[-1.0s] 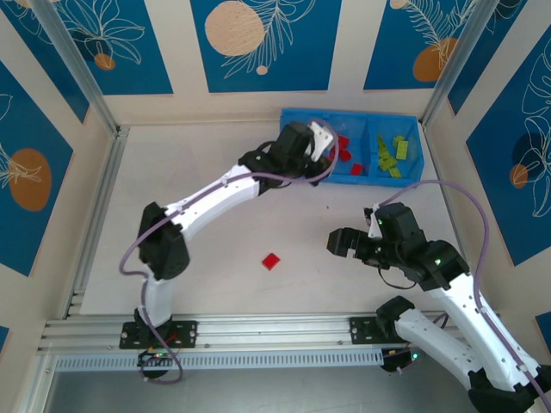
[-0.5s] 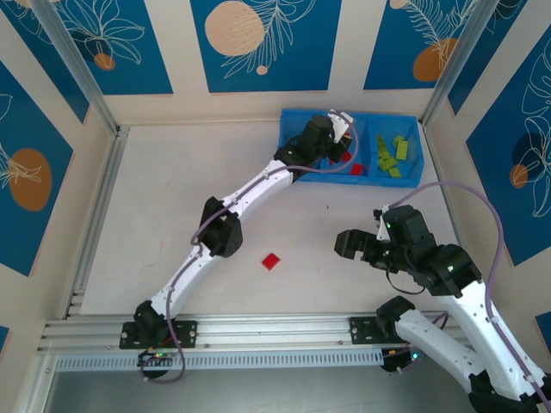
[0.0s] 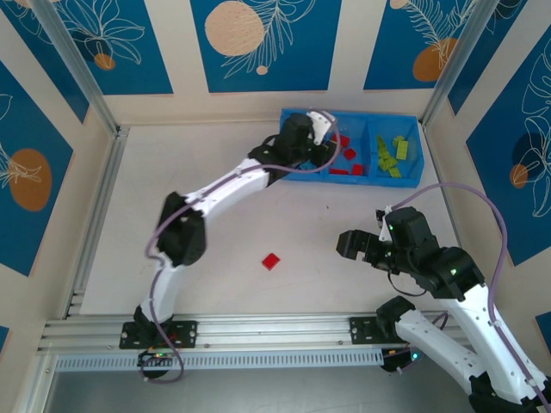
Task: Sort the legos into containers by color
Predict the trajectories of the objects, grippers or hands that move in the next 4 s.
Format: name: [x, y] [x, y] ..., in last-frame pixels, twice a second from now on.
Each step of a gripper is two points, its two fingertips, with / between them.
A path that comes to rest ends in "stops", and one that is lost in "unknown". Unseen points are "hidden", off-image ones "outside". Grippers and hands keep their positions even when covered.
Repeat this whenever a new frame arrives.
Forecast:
red square lego brick: [271, 262] [271, 262] [271, 262] [271, 262] hidden hidden hidden hidden [343, 166]
robot's left gripper: [324, 137]/[336, 145] [243, 177]/[257, 192] [213, 238]/[221, 262] [212, 245]/[219, 277] [216, 247]/[222, 283] [218, 246]/[223, 283] [220, 245]/[226, 284] [209, 220]/[235, 244] [173, 211]/[205, 220]
robot's right gripper: [341, 243]/[369, 251] [304, 255]/[335, 251] [257, 253]/[287, 245] [256, 259]/[285, 266] [273, 266]/[284, 270] [292, 244]/[300, 247] [340, 158]/[347, 161] [339, 151]/[358, 158] [356, 200]/[384, 205]

